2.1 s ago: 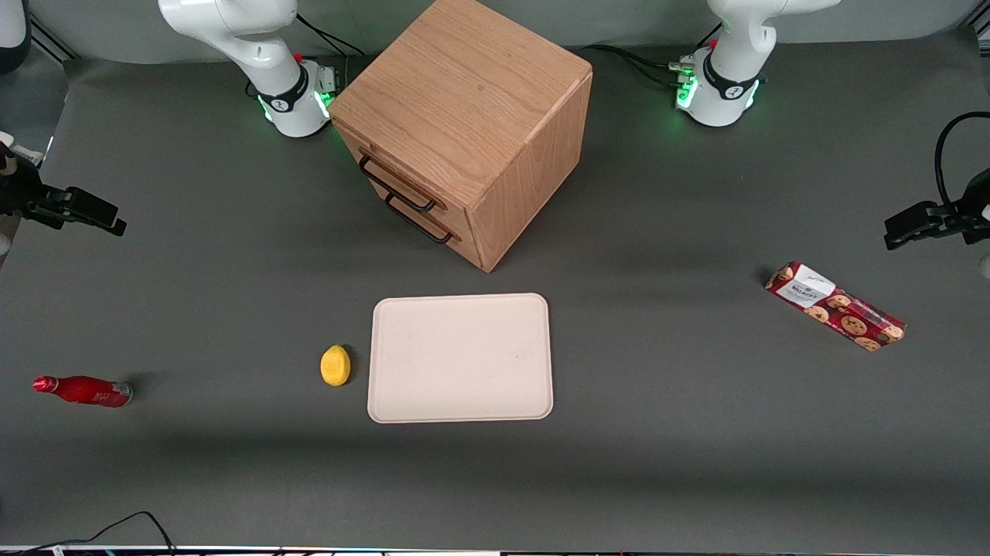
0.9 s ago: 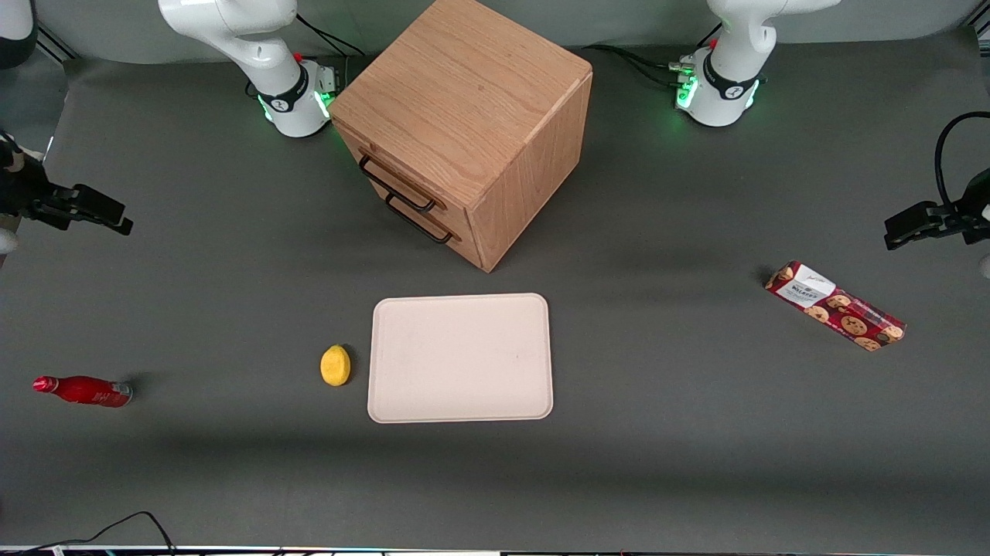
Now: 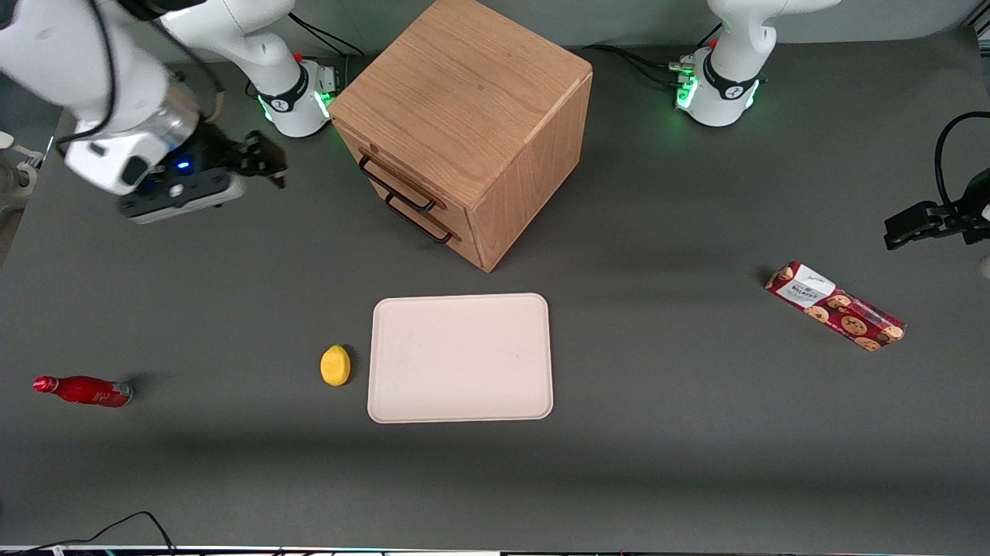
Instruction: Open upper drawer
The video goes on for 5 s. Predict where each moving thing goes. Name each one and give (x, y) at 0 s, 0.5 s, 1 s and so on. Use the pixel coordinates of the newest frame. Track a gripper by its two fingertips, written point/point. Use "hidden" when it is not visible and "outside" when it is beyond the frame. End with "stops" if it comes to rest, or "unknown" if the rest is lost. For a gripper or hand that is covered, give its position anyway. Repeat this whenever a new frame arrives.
wooden upper drawer with black handle: (442, 131) (442, 131) (442, 131) (442, 131) (442, 131) (442, 131) (442, 131) (442, 131) (442, 131) (440, 135) (430, 147)
gripper: (224, 201)/(282, 183) (306, 175)/(360, 148) (325, 182)/(372, 147) (339, 200)/(375, 158) (344, 207)/(378, 169) (351, 216)/(383, 181) (356, 215)/(387, 182) (360, 214)/(391, 181) (368, 221)/(399, 188) (369, 228)/(399, 195) (355, 239)/(385, 206)

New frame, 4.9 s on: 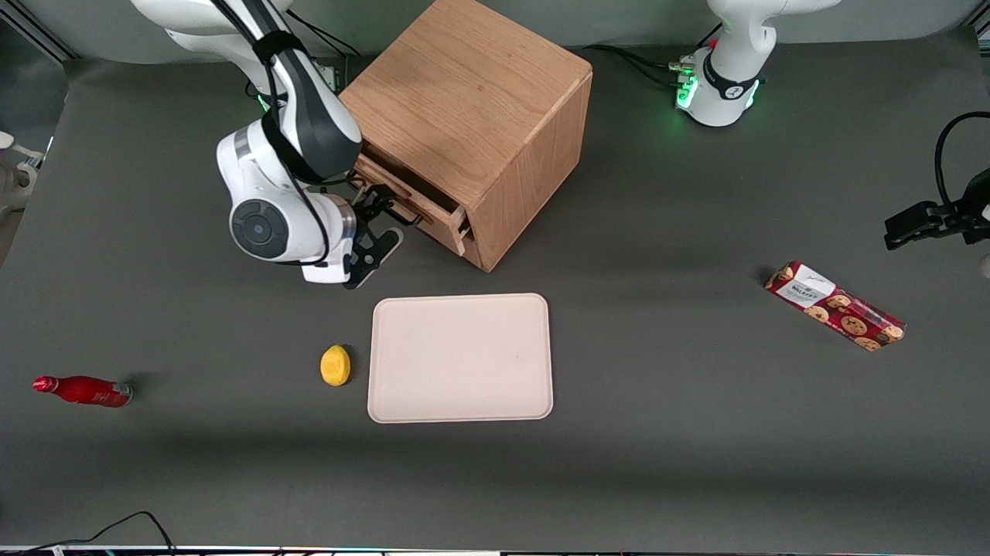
wooden upper drawer with black handle: (433, 144) (422, 157) (410, 172) (399, 185) (388, 198) (377, 212) (368, 224) stops
gripper: (358, 236)/(388, 203) (350, 251)/(379, 217) (337, 271)/(365, 236) (323, 285)/(350, 249) (310, 299)/(336, 262) (299, 311)/(325, 273) (284, 323)/(310, 285) (281, 328)/(308, 289) (254, 303)/(285, 261) (188, 209)/(245, 184) (130, 225)/(189, 216)

